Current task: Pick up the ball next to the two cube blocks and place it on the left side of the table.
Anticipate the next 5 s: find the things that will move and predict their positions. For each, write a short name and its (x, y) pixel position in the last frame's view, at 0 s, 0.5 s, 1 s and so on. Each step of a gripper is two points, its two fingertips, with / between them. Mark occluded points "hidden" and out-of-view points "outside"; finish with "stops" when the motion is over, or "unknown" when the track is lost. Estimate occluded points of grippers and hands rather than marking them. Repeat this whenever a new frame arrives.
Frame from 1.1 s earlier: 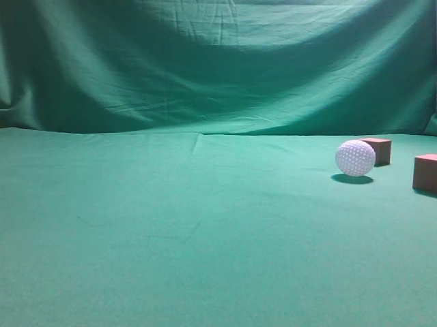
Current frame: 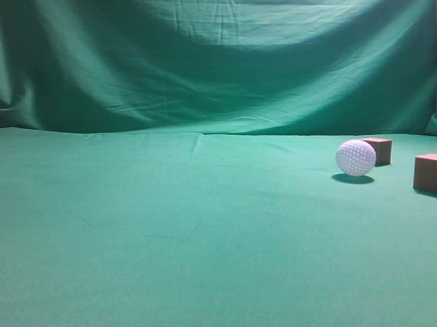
white dimpled ball: (356, 158) (356, 158) (356, 158) (355, 157) (354, 154) (348, 148) (211, 50) (36, 84) hidden hidden (0, 151)
robot's right gripper: outside outside outside (352, 69)/(402, 77) (328, 147)/(372, 151) (330, 154)/(354, 156) (195, 42)/(216, 47) outside/(8, 79) outside outside outside/(22, 10)

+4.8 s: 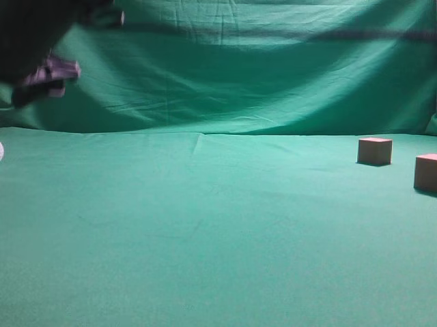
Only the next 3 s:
robot's right gripper: outside/(5, 96) outside outside outside stops

